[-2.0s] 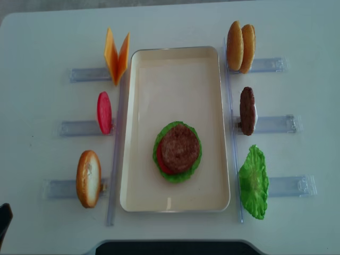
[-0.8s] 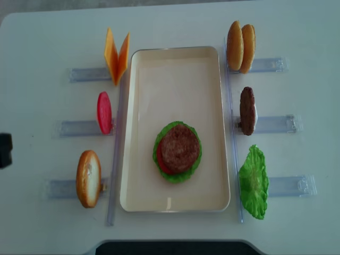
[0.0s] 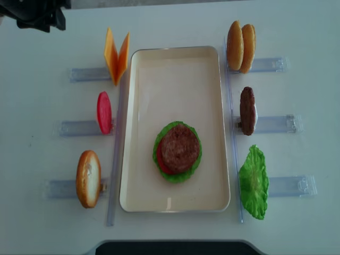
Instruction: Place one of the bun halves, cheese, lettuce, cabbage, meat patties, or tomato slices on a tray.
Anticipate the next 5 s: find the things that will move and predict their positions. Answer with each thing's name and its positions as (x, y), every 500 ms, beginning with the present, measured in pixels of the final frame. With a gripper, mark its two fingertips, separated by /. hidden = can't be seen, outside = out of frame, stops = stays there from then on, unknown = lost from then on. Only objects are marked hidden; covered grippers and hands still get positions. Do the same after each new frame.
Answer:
orange cheese slice: (123, 58) (123, 58) (123, 58) (123, 58) (123, 58) (123, 58) (123, 58) (123, 58) (124, 48) (126, 37) (125, 20)
black robot gripper: (48, 31)/(63, 29) (74, 38)/(90, 37) (101, 45)/(116, 45) (113, 49)/(129, 50) (115, 52)/(132, 53) (116, 56)/(131, 58) (116, 60)/(130, 62) (117, 65)/(129, 67) (120, 50)/(128, 51) (123, 35)/(128, 34) (122, 12)/(125, 11)

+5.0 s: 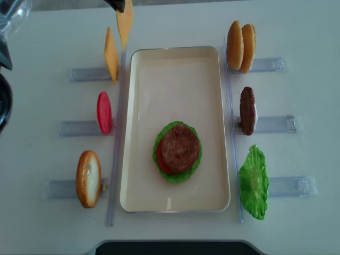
orange cheese slice: (125, 20) (110, 2) (71, 62) (63, 121) (130, 116) (175, 119) (171, 143) (172, 150) (177, 147) stops
black robot gripper: (122, 12)/(125, 11) outside (64, 57)/(69, 53) (59, 118)/(56, 124) (121, 117)/(118, 120) (162, 123)/(159, 125) (160, 148)/(157, 149) (162, 153)/(159, 154) (166, 150)/(163, 151) (167, 148)/(164, 150) (168, 147)/(163, 149)

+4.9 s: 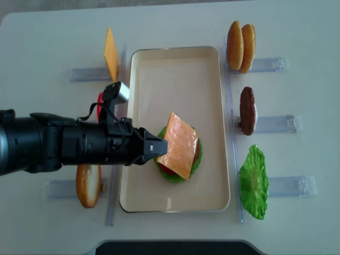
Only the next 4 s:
black robot gripper: (167, 147)/(164, 149) (169, 145)/(161, 149) (155, 115)/(147, 120) (82, 111)/(80, 101) (32, 131)/(34, 111) (16, 186)/(19, 165) (7, 245)/(10, 212) (0, 244)/(4, 214) (0, 242)/(5, 211)

